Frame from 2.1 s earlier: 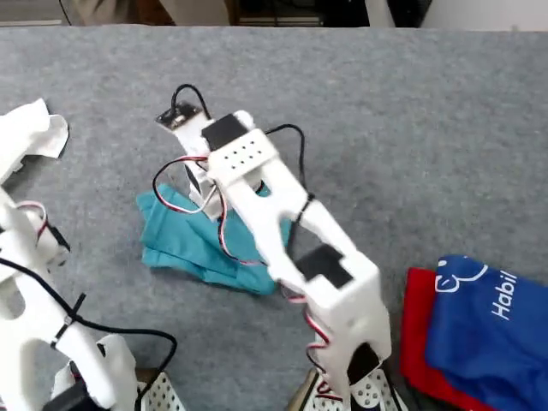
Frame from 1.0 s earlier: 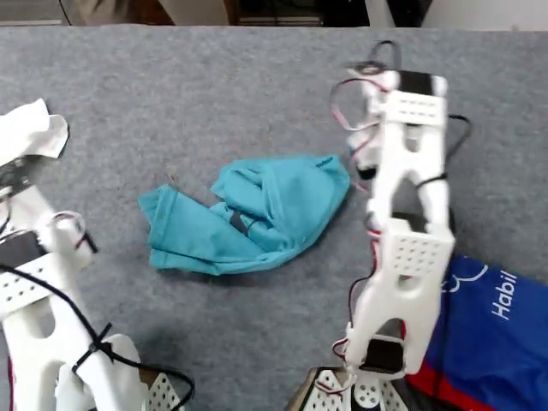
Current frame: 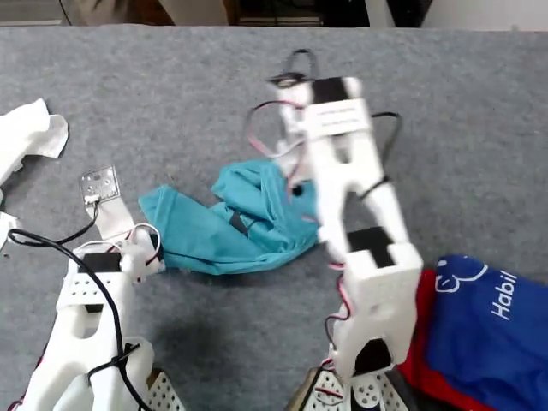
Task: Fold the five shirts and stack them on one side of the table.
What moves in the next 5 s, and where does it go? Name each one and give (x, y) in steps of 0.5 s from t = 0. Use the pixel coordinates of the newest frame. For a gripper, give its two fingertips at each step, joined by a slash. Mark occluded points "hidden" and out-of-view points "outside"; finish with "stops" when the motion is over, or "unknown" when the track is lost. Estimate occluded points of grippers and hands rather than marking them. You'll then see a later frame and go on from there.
teal T-shirt: (248, 218) (248, 218) (257, 216) (282, 219) (305, 231) stops
left gripper: (158, 273)/(146, 278) (158, 275)/(147, 280) (158, 275)/(147, 280) (158, 275)/(147, 280) (158, 274)/(146, 279) (190, 272)/(173, 273) (192, 272)/(174, 273) (182, 271)/(163, 273) stops
right gripper: (316, 187)/(297, 191) (275, 201)/(267, 205) (328, 196)/(320, 198) (381, 222)/(374, 221) (416, 249)/(403, 243) (407, 239)/(388, 235) (387, 220)/(368, 217) (385, 205)/(369, 215) (381, 200)/(369, 216) (376, 196)/(369, 218) (372, 197)/(366, 219)

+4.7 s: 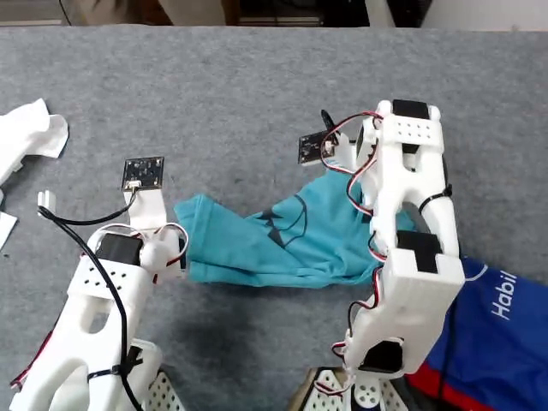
left gripper: (181, 272)/(163, 274) (181, 272)/(163, 274) (181, 272)/(163, 274) (181, 272)/(163, 274) (182, 272)/(164, 274) (184, 271)/(165, 273) (185, 270)/(166, 273) (193, 264)/(173, 268) (204, 256)/(184, 262) (215, 247)/(195, 255) (214, 245)/(198, 252)
right gripper: (374, 196)/(367, 218) (371, 198)/(365, 219) (367, 209)/(364, 217) (370, 194)/(366, 202) (371, 188)/(367, 196) (371, 188)/(368, 196) (371, 188)/(368, 195) (374, 186)/(371, 193) (379, 183)/(375, 190) (384, 180)/(379, 186) (384, 180)/(379, 186)

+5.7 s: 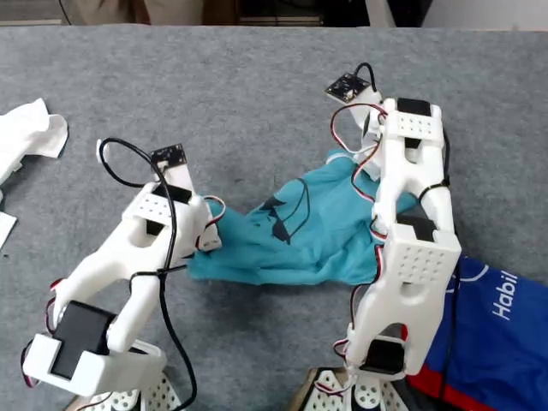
teal T-shirt: (310, 226) (310, 226) (290, 213) (281, 191) (272, 170) (277, 177) (282, 195) (259, 163) (244, 148) (242, 160) (247, 178)
left gripper: (207, 246)/(200, 248) (202, 245)/(196, 247) (179, 161)/(172, 164) (113, 124)/(106, 127) (47, 87)/(40, 90) (7, 92)/(0, 97) (26, 123)/(19, 127) (73, 95)/(66, 99) (104, 79)/(96, 82) (111, 89)/(104, 93) (125, 141)/(118, 145)
right gripper: (384, 180)/(379, 186) (384, 180)/(379, 186) (397, 131)/(390, 136) (455, 108)/(448, 113) (513, 85)/(506, 91) (546, 71)/(541, 77) outside outside (351, 8)/(344, 13) (359, 36)/(351, 42) (350, 99)/(343, 104)

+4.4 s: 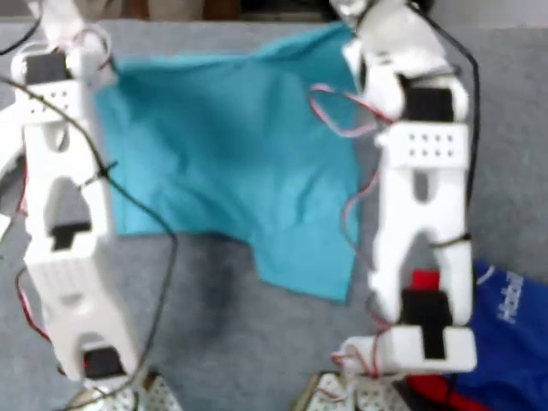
teal T-shirt: (241, 157) (246, 175) (251, 193) (250, 196) (248, 197) (247, 199) (247, 199) (245, 199) (244, 199) (241, 202) (239, 202)
left gripper: (109, 79)/(101, 83) (122, 131)/(115, 134) (136, 183)/(129, 186) (128, 199)/(122, 202) (121, 203)/(114, 205) (121, 204)/(111, 207) (128, 196)/(110, 199) (116, 163)/(100, 168) (137, 164)/(125, 167) (128, 171)/(117, 175) (121, 156)/(110, 160)
right gripper: (360, 24)/(353, 29) (352, 86)/(345, 92) (343, 149)/(336, 154) (345, 201)/(339, 208) (343, 241)/(338, 248) (335, 264)/(331, 271) (333, 268)/(328, 285) (336, 237)/(326, 256) (328, 182)/(314, 195) (333, 171)/(321, 180) (333, 172)/(322, 180)

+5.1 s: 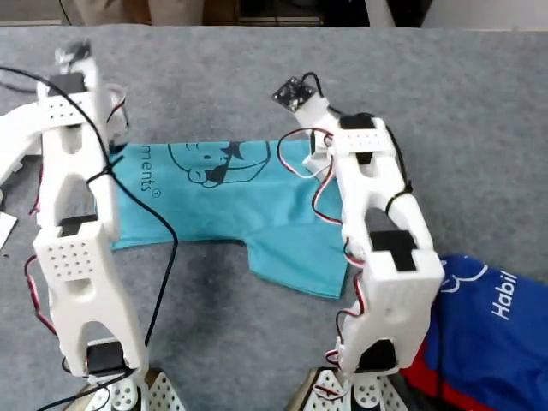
left gripper: (120, 152)/(109, 156) (119, 151)/(108, 155) (119, 178)/(106, 183) (120, 231)/(108, 238) (115, 235)/(104, 241) stops
right gripper: (332, 172)/(321, 180) (318, 178)/(307, 189) (298, 225)/(291, 240) (291, 275)/(287, 293) (296, 291)/(292, 311) (291, 283)/(286, 304) (286, 273)/(281, 295) stops

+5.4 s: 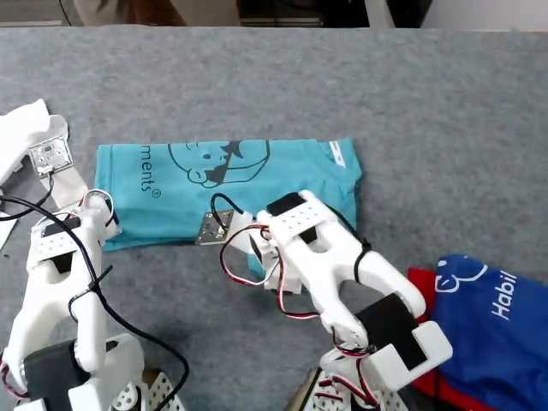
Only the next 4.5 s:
teal T-shirt: (239, 202) (239, 202) (239, 202) (239, 202) (234, 197) (225, 188) stops
left gripper: (115, 235)/(104, 241) (115, 235)/(104, 241) (115, 235)/(104, 241) (115, 235)/(104, 241) (115, 235)/(104, 241) (115, 235)/(104, 241) (115, 235)/(104, 241) (115, 235)/(104, 241) (112, 228)/(101, 235) (104, 197)/(92, 205)
right gripper: (289, 271)/(284, 293) (289, 271)/(284, 292) (291, 278)/(288, 286) (292, 276)/(289, 283) (310, 225)/(306, 231) (307, 172)/(305, 179) (286, 159)/(284, 167) (288, 144)/(286, 162) (324, 133)/(314, 147) (371, 134)/(356, 138)

